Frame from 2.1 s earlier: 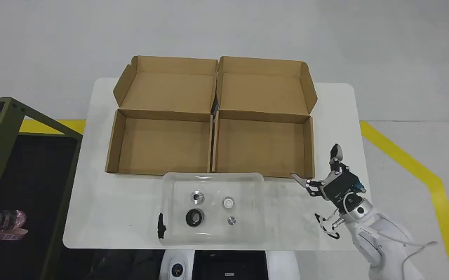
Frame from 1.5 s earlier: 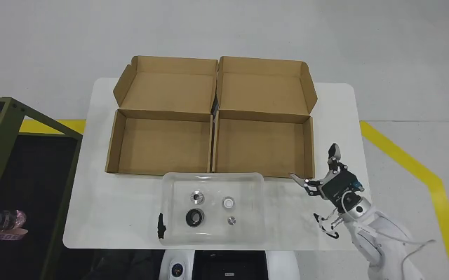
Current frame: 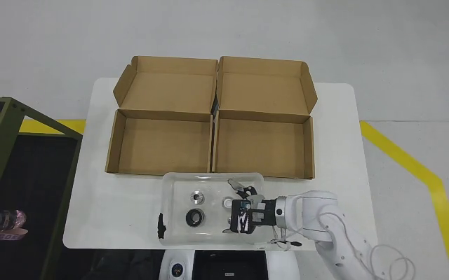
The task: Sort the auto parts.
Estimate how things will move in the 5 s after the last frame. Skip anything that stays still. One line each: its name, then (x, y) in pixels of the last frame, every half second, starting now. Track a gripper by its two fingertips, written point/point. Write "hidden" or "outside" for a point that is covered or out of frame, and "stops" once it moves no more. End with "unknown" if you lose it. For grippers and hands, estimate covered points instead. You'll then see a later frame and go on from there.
small white bottle: (228, 203) (228, 203) (228, 203) (224, 200) (227, 184) (235, 165) (242, 139) (241, 130) (236, 134) stops
robot's right gripper: (224, 234)/(228, 182) (222, 229)/(225, 184) (222, 208)/(224, 194) (217, 208)/(219, 192) (221, 192)/(224, 174) (230, 173)/(234, 157) (238, 140)/(244, 128) (235, 130)/(242, 120) (229, 135)/(236, 125) (226, 149)/(246, 111) (226, 174)/(244, 126)

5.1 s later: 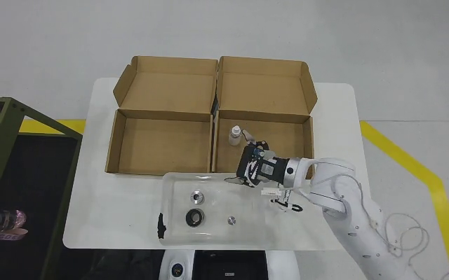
small silver metal fitting: (232, 220) (232, 220) hidden hidden hidden hidden hidden hidden (231, 178) (237, 166) (244, 152)
robot's right gripper: (226, 182)/(242, 133) (225, 215)/(233, 164) (226, 233)/(228, 182) (232, 233)/(232, 185) (230, 232)/(228, 194) (230, 226)/(228, 207) (223, 217)/(223, 213) (221, 200)/(221, 195) (228, 184)/(228, 179) (235, 168)/(236, 163) (240, 154)/(241, 150)

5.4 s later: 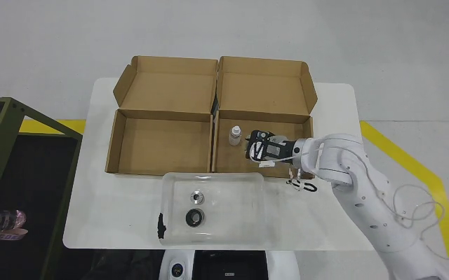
robot's right gripper: (246, 147)/(247, 143) (250, 145)/(251, 141) (252, 144)/(254, 141) (248, 149)/(255, 131) (245, 154)/(253, 131) (228, 182)/(234, 150) (210, 211)/(210, 177) (201, 212)/(200, 186) (201, 207)/(200, 184) (200, 205)/(200, 182) (197, 206)/(196, 183)

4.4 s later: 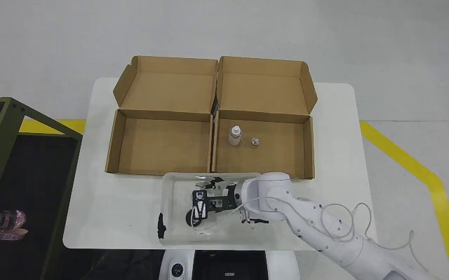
silver metal bushing: (197, 197) hidden hidden hidden hidden (189, 170) (187, 159) (186, 147) hidden hidden hidden
robot's right gripper: (200, 205)/(200, 182) (197, 206)/(197, 183) (193, 202)/(193, 186) (189, 202)/(189, 188) (181, 196)/(182, 180) (183, 182)/(185, 165) (181, 167)/(184, 151) (180, 151)/(184, 137) (182, 143)/(186, 130) (186, 138)/(190, 126) (186, 144)/(192, 125)

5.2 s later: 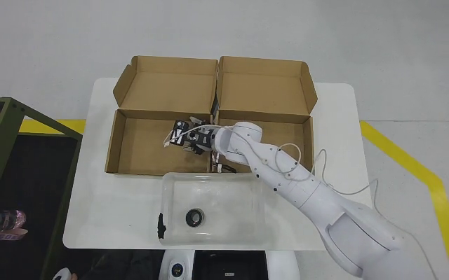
black ring bearing: (195, 218) (195, 218) (195, 218) (195, 218) hidden hidden hidden (194, 217) (189, 215) (188, 207) (188, 198)
robot's right gripper: (185, 151)/(195, 118) (171, 161)/(179, 119) (169, 192)/(173, 143) (176, 219)/(174, 170) (185, 235)/(181, 187) (191, 235)/(187, 190) (193, 235)/(190, 193) (190, 231)/(188, 204) (187, 229)/(186, 207) (185, 218)/(186, 195) (185, 210)/(187, 187)

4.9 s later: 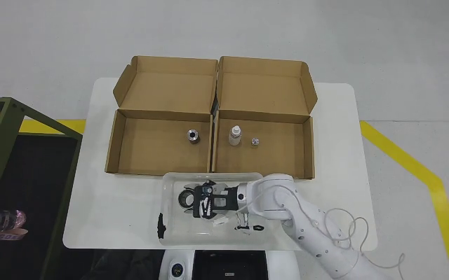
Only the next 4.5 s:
black ring bearing: (188, 199) (188, 196) (185, 175) (183, 151) (184, 145) (185, 148) hidden hidden hidden hidden
robot's right gripper: (185, 211)/(187, 188) (185, 209)/(187, 186) (179, 188)/(183, 165) (177, 158)/(184, 137) (180, 157)/(186, 138) (182, 159)/(188, 140) (184, 161)/(188, 143) (185, 162)/(190, 143) (183, 162)/(188, 139) (174, 157)/(181, 129)

